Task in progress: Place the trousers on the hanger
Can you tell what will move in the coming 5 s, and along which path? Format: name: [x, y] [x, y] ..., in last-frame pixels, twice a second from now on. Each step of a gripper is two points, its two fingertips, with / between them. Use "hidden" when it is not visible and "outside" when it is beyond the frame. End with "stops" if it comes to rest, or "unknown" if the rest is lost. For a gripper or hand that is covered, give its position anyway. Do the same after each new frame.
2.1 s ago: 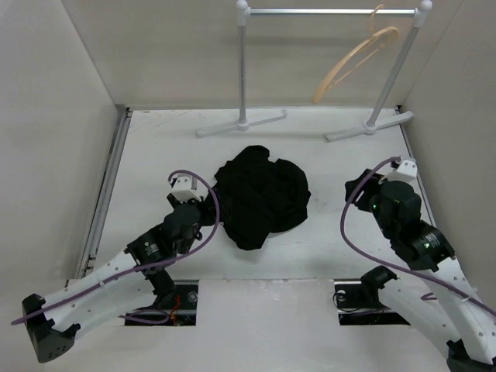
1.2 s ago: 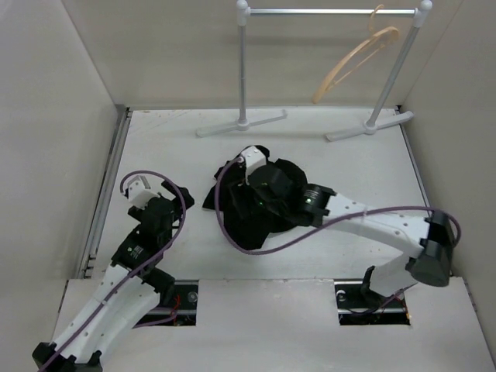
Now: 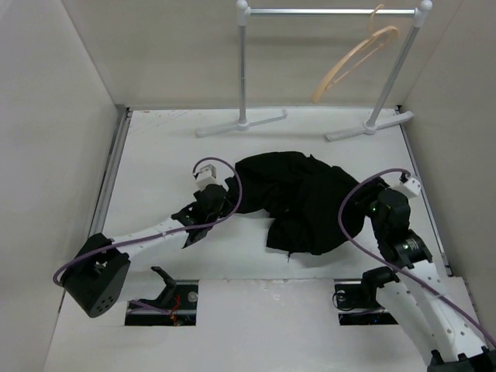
black trousers: [301, 198] [299, 199] [286, 198] [229, 190] [245, 204] [251, 217] [248, 217] [248, 217] [248, 217] [248, 211] [249, 186]
robot's left gripper: [224, 202]/[244, 195] [248, 186]/[271, 182] [250, 184]/[251, 184] [161, 154]/[162, 152] [152, 149]/[166, 132] [224, 200]/[242, 197] [247, 228]/[251, 229] [205, 196]/[209, 194] [244, 234]/[264, 240] [236, 223]/[237, 223] [166, 175]/[167, 173]
robot's right gripper: [353, 185]/[364, 193] [320, 195]/[322, 195] [313, 218]/[320, 219] [286, 184]/[286, 184] [303, 143]/[324, 146] [314, 176]/[317, 177] [310, 192]/[331, 198] [313, 196]/[331, 201] [309, 210]/[325, 214] [330, 191]/[331, 191] [360, 166]/[361, 167]

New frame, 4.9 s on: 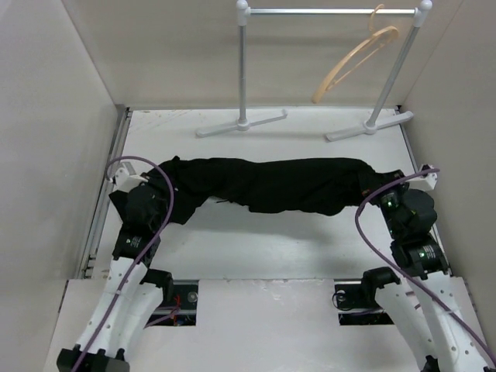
black trousers: [250, 186] [244, 188] [246, 188] [246, 188] [247, 188] [248, 192] [247, 195] [244, 195] [241, 194] [239, 176] [236, 172]
robot's left gripper: [169, 176]/[170, 175] [167, 182]/[170, 175] [208, 205]/[220, 201] [210, 221]/[225, 221] [170, 192]/[171, 192] [98, 231]/[100, 223] [130, 187]/[141, 171] [143, 181]/[152, 167] [142, 177]/[143, 176] [99, 101]/[99, 99] [99, 111]/[99, 109]
robot's right gripper: [361, 169]/[361, 170] [356, 163]/[357, 164] [361, 159]/[362, 160] [360, 157]/[361, 158] [365, 158]/[366, 159] [376, 179]/[377, 180] [377, 191]/[377, 192] [357, 193]/[358, 194] [353, 195]/[354, 195] [349, 153]/[350, 153] [367, 176]/[380, 191]

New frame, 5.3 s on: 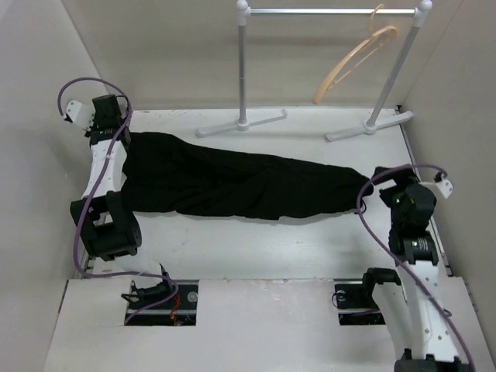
black trousers: [233, 181] [233, 181] [235, 182] [239, 184] [239, 184] [239, 184] [240, 191] [244, 193] [249, 180] [250, 172] [250, 173]
robot's left gripper: [111, 131]/[111, 130] [117, 125]/[118, 124] [114, 114]/[116, 109] [145, 168]/[160, 150] [151, 223]/[159, 205] [162, 206]/[163, 203] [132, 180]/[132, 179] [101, 169]/[101, 168] [152, 128]/[167, 110] [144, 189]/[147, 182] [150, 182]/[151, 179]
robot's right gripper: [377, 167]/[391, 185] [352, 177]/[365, 190] [366, 174]/[366, 174] [350, 159]/[366, 174] [349, 191]/[361, 203] [351, 206]/[353, 208] [361, 194]/[361, 194] [365, 183]/[365, 183] [344, 139]/[357, 153] [333, 178]/[333, 178] [324, 193]/[333, 198]

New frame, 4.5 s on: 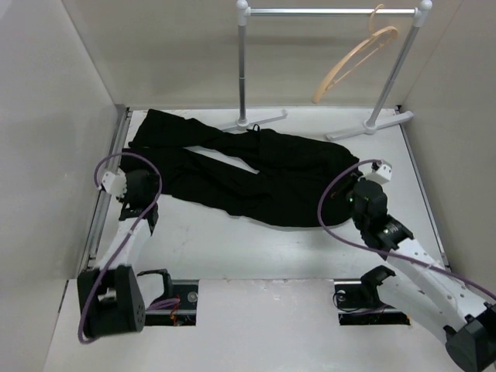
black trousers: [250, 172] [250, 173] [249, 175] [248, 178] [252, 181] [260, 190] [260, 199] [260, 199] [251, 201] [240, 205] [244, 207]
robot's left gripper: [144, 189]/[147, 182] [150, 182]/[151, 179] [130, 202]/[130, 199] [137, 211]/[138, 209] [137, 209]/[138, 208] [124, 231]/[128, 215] [160, 167]/[169, 155] [159, 165]/[164, 157] [134, 126]/[135, 125] [131, 112]/[133, 108] [155, 139]/[165, 125]
robot's right gripper: [333, 178]/[333, 178] [324, 193]/[333, 198] [346, 203]/[356, 213] [353, 214]/[360, 221] [380, 205]/[380, 205] [397, 209]/[403, 228] [344, 193]/[345, 194] [319, 201]/[328, 203] [323, 203]/[341, 211] [324, 199]/[342, 208] [358, 158]/[370, 167]

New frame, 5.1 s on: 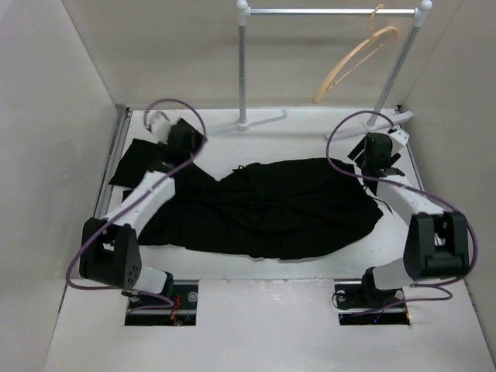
black trousers: [244, 207] [245, 206] [253, 196] [253, 194] stops
robot's left gripper: [185, 147]/[197, 135] [189, 197]/[201, 187] [150, 216]/[155, 203] [156, 213]/[163, 196] [160, 181]/[165, 169] [148, 173]/[149, 171] [143, 182]/[149, 166] [136, 250]/[137, 242] [126, 262]/[127, 249] [129, 255]/[129, 253] [123, 223]/[124, 222]
robot's right gripper: [357, 152]/[372, 164] [348, 164]/[351, 165] [387, 156]/[387, 156] [369, 148]/[385, 165] [341, 179]/[346, 182] [338, 191]/[348, 199] [346, 192]/[353, 197] [334, 200]/[341, 204] [326, 198]/[336, 203] [326, 197]/[336, 201] [361, 209]/[371, 220]

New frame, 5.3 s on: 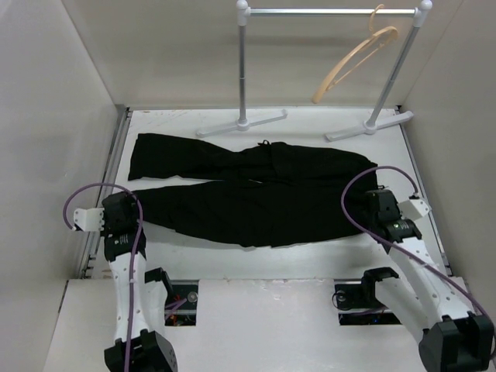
black trousers: [254, 191] [254, 191] [256, 190] [259, 182] [259, 168] [260, 166] [260, 167] [261, 166] [261, 165] [259, 175] [256, 193]
robot's left gripper: [123, 211]/[123, 210] [128, 207]/[128, 206] [124, 216]/[124, 215] [115, 178]/[115, 177] [128, 123]/[128, 122] [128, 120]/[137, 106] [139, 179]/[147, 162] [145, 179]/[147, 161] [146, 164]/[147, 161] [135, 170]/[135, 169] [117, 226]/[119, 213]
robot's right gripper: [374, 214]/[385, 228] [366, 219]/[371, 227] [377, 213]/[377, 213] [386, 200]/[386, 200] [382, 163]/[382, 163] [377, 145]/[384, 159] [362, 164]/[363, 167] [348, 186]/[361, 202] [366, 196]/[368, 200] [378, 188]/[378, 188] [379, 208]/[379, 210]

